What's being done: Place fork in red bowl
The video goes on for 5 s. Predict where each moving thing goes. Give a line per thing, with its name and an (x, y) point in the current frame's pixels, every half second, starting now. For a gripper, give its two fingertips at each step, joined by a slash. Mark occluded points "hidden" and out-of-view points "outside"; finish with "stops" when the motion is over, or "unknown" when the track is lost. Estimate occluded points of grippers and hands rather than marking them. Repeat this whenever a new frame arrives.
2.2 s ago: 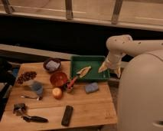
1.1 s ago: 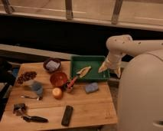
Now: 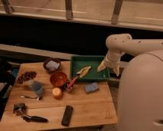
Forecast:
robot's right gripper: (100, 72)/(118, 76) (86, 69)/(103, 70) (65, 71)/(83, 68) (58, 74)/(75, 69) (57, 74)/(74, 69) (40, 72)/(57, 67) (23, 79)/(39, 71) (22, 81)/(37, 72) (21, 90)/(36, 81) (20, 96)/(34, 86) (19, 95)/(34, 85)

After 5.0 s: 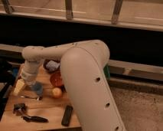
blue plastic cup: (37, 89) (37, 89) (37, 89) (37, 89) (37, 89) (40, 89) (45, 88) (46, 88) stops
robot's right gripper: (19, 95)/(34, 85) (14, 98)/(29, 86) (14, 99)/(27, 85) (17, 100)/(28, 88) (17, 101)/(28, 88) (18, 104)/(28, 91) (24, 107)/(33, 94) (25, 105)/(35, 92) (26, 105)/(35, 92) (28, 105)/(37, 91) (27, 105)/(36, 91)

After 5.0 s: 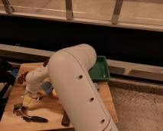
metal fork: (32, 98) (32, 98) (32, 98) (31, 99) (31, 99) (32, 93) (38, 86) (50, 83) (56, 80) (57, 78) (58, 75)
robot's right gripper: (27, 105)/(36, 91) (27, 106)/(36, 92) (28, 104)/(35, 95) (32, 101)/(33, 99) (32, 100)/(33, 99) (33, 93)/(34, 93) (37, 85)/(38, 85) (50, 84)/(51, 83) (55, 77)/(56, 76) (54, 76)/(55, 75) (59, 74)/(60, 74)

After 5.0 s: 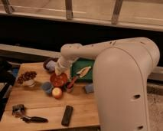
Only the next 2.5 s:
metal fork: (58, 75) (60, 78) (61, 80) stops
robot's right gripper: (59, 74)/(60, 74) (65, 74)/(66, 74) (57, 79)/(67, 77) (55, 80)/(69, 78) (59, 74)/(73, 71) (63, 71)/(78, 69)

